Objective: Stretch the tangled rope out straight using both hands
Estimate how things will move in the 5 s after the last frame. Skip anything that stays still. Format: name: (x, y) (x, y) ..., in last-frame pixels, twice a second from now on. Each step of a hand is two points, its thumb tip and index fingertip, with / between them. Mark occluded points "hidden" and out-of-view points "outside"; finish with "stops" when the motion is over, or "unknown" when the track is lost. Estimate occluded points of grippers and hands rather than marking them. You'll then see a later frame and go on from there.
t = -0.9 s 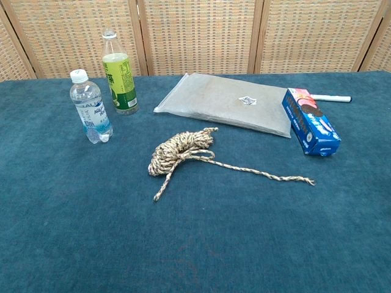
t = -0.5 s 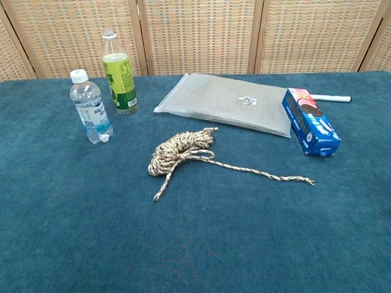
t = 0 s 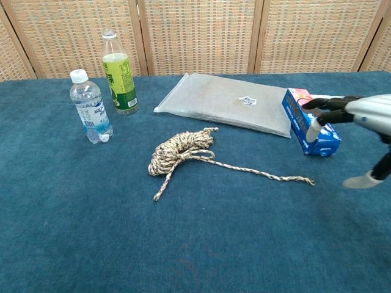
left robot hand: outside outside outside outside outside outside (1, 168)/(46, 116) (60, 174)/(97, 143) (121, 186)/(149, 174) (144, 197)/(169, 189) (150, 200)/(175, 194)
right robot hand: (345, 184)/(310, 140) (289, 181)/(271, 163) (288, 184)/(274, 170) (284, 178)/(273, 170) (281, 174)/(272, 168) (282, 173)/(278, 168) (282, 171)/(280, 166) (282, 169)/(278, 164) (282, 167)/(279, 163) stops

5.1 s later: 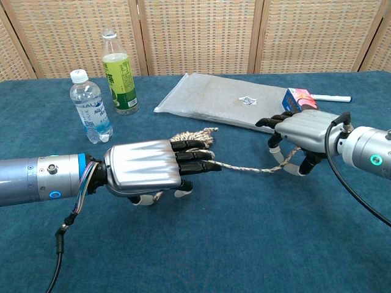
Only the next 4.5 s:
beige braided rope bundle: (193, 154) (194, 153) (194, 153) (194, 153) (191, 160) (186, 162) (180, 163) (171, 169) stops
left robot hand: (152, 200)/(177, 195) (166, 201)/(181, 197) (168, 199)/(173, 196) (165, 195)/(168, 192) (122, 176)/(126, 172) (56, 169)/(60, 164) (0, 166)/(0, 158) (0, 174)/(1, 151) outside outside
right robot hand: (285, 167)/(282, 162) (287, 167)/(284, 162) (287, 165)/(284, 161) (289, 166)/(286, 162) (308, 162)/(304, 157) (334, 162)/(330, 157) (370, 160)/(362, 152) (379, 156)/(354, 129) (390, 119)/(353, 79) outside

